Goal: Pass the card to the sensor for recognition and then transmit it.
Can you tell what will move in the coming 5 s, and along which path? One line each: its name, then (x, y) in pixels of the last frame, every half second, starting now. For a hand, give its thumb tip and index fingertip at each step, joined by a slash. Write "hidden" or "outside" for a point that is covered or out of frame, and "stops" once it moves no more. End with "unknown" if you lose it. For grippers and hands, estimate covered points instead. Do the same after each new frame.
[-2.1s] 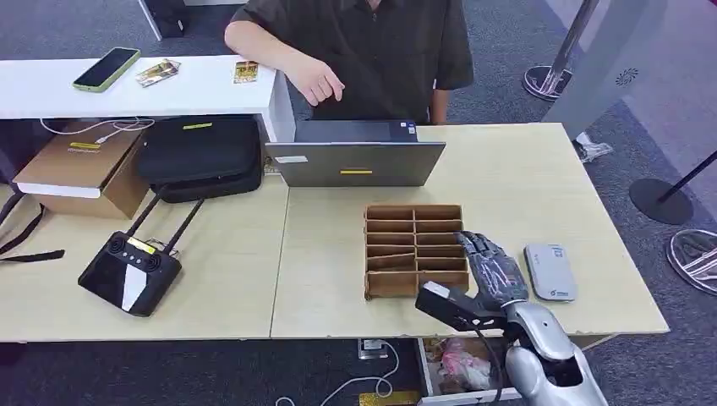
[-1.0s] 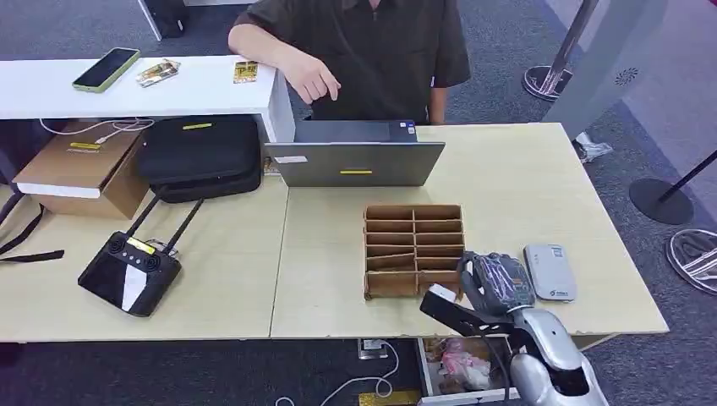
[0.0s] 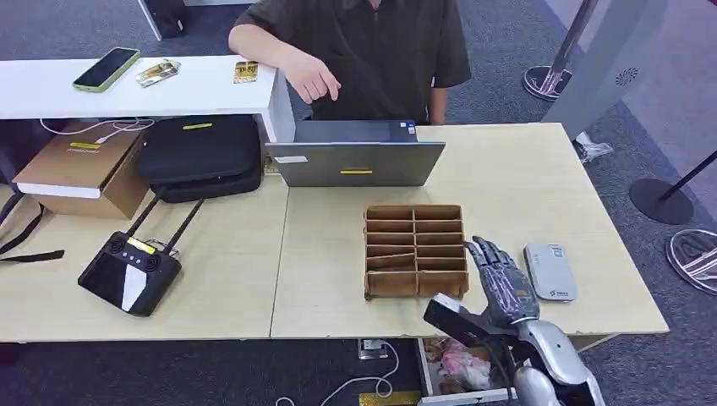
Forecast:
wooden divided organizer box: (414, 251) (414, 251) (414, 251) (414, 251) (416, 255) (420, 264) stops
gold patterned card: (391, 262) (391, 262) (391, 262) (391, 262) (391, 268) (390, 277) stops
robot hand: (460, 305)/(467, 243) (453, 299)/(457, 245) (447, 295)/(448, 247) (445, 295)/(445, 249) (446, 289)/(450, 261) (448, 283)/(453, 275) (460, 282)/(467, 276) (471, 284)/(485, 270) (453, 296)/(482, 247) (447, 300)/(476, 246) (443, 306)/(469, 250)
human hand: (329, 84)/(335, 100) (329, 84)/(335, 99) (329, 84)/(335, 99) (328, 84)/(334, 100) (328, 84)/(333, 100) (328, 85)/(333, 102) (328, 85)/(333, 102) (328, 85)/(333, 102) (323, 71)/(333, 93) (298, 15)/(334, 55) (281, 15)/(329, 48)

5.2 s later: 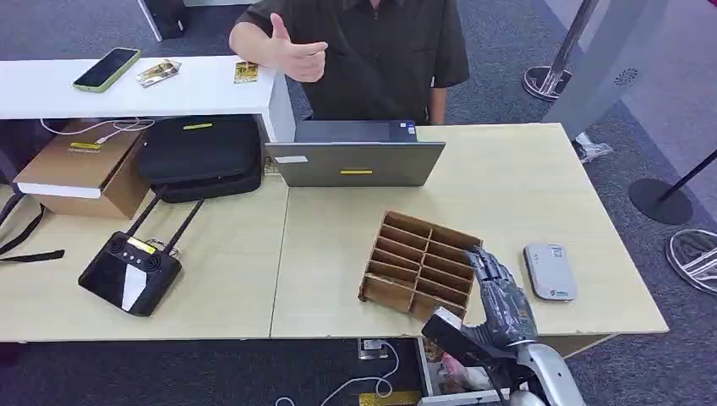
robot hand: (441, 308)/(466, 251) (441, 308)/(467, 251) (441, 308)/(467, 251) (441, 308)/(467, 250) (438, 307)/(464, 250) (436, 315)/(458, 257) (443, 319)/(461, 259) (449, 323)/(464, 261) (455, 324)/(466, 263) (458, 312)/(466, 269) (461, 300)/(465, 274)
human hand: (274, 15)/(327, 45) (284, 13)/(329, 48) (293, 12)/(333, 52) (301, 13)/(337, 56) (305, 12)/(338, 55) (307, 15)/(338, 58) (310, 17)/(339, 61) (313, 20)/(339, 64) (316, 23)/(340, 66) stops

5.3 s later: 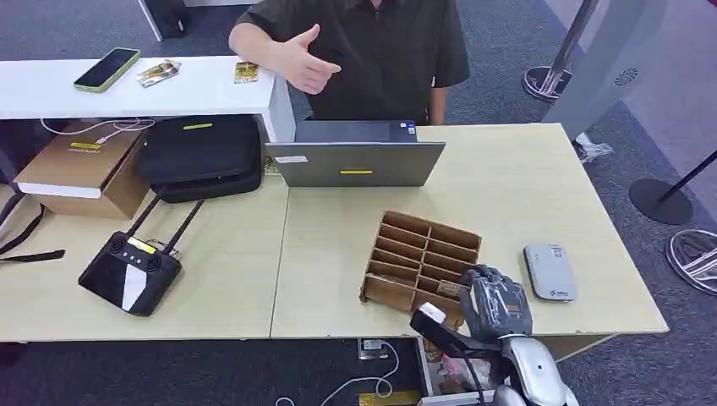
gold patterned card: (451, 289) (445, 299) (445, 303) (442, 306) stops
robot hand: (463, 293)/(465, 277) (464, 293)/(465, 282) (463, 295)/(465, 275) (459, 297)/(465, 255) (466, 294)/(483, 234) (492, 276)/(527, 219) (507, 277)/(545, 216) (509, 314)/(537, 247) (488, 334)/(506, 264) (455, 331)/(464, 260) (436, 321)/(440, 252)
human hand: (318, 26)/(341, 68) (319, 26)/(341, 70) (319, 26)/(340, 70) (319, 26)/(340, 70) (320, 27)/(341, 71) (320, 28)/(341, 72) (323, 33)/(340, 75) (328, 42)/(339, 82) stops

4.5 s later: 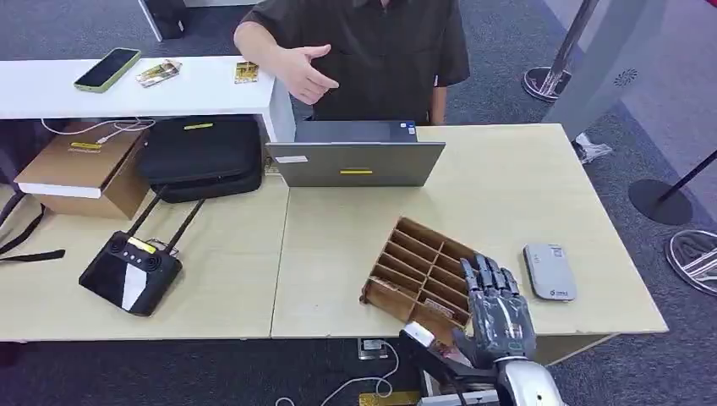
robot hand: (455, 331)/(464, 260) (436, 321)/(440, 252) (429, 315)/(432, 247) (423, 308)/(442, 251) (418, 301)/(451, 255) (414, 296)/(457, 255) (413, 292)/(456, 250) (413, 297)/(447, 243) (415, 305)/(439, 241) (421, 315)/(433, 245) (418, 318)/(426, 249)

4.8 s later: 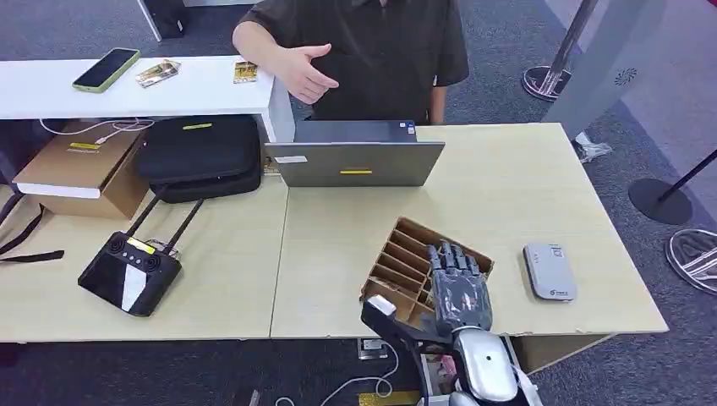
wooden divided organizer box: (428, 279) (428, 279) (428, 279) (428, 279) (428, 279) (428, 279) (428, 279) (428, 279) (426, 284) (422, 295) (422, 295)
gold patterned card: (392, 285) (392, 285) hidden hidden (392, 285) (392, 285) (392, 285) (392, 285) (391, 290) (395, 294) (432, 243)
gold patterned card: (441, 302) hidden (441, 302) (441, 302) hidden hidden hidden (441, 302) (443, 307) (441, 317) (441, 317)
robot hand: (421, 317)/(431, 247) (412, 319)/(419, 252) (378, 297)/(382, 235) (367, 293)/(370, 232) (390, 302)/(395, 238) (400, 311)/(404, 245) (395, 319)/(396, 253) (384, 325)/(381, 262) (391, 304)/(389, 278) (393, 302)/(392, 279) (432, 247)/(434, 232)

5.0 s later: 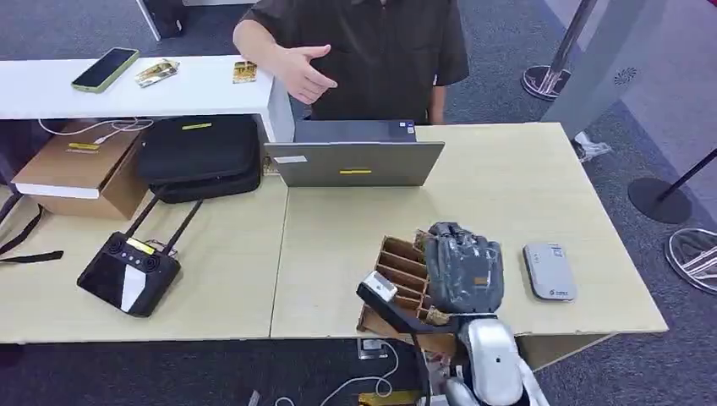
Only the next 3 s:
gold patterned card: (432, 243) (495, 220) (506, 206) (408, 129) (388, 102) (339, 38) hidden
robot hand: (432, 247)/(434, 232) (504, 221)/(509, 207) (516, 209)/(521, 194) (415, 127)/(420, 110) (402, 124)/(411, 97) (400, 147)/(433, 75) (449, 155)/(511, 80)
human hand: (329, 47)/(337, 85) (367, 70)/(374, 79) (416, 95)/(409, 113) (389, 113)/(375, 141) (376, 96)/(375, 109) (332, 37)/(333, 46) (336, 57)/(333, 66)

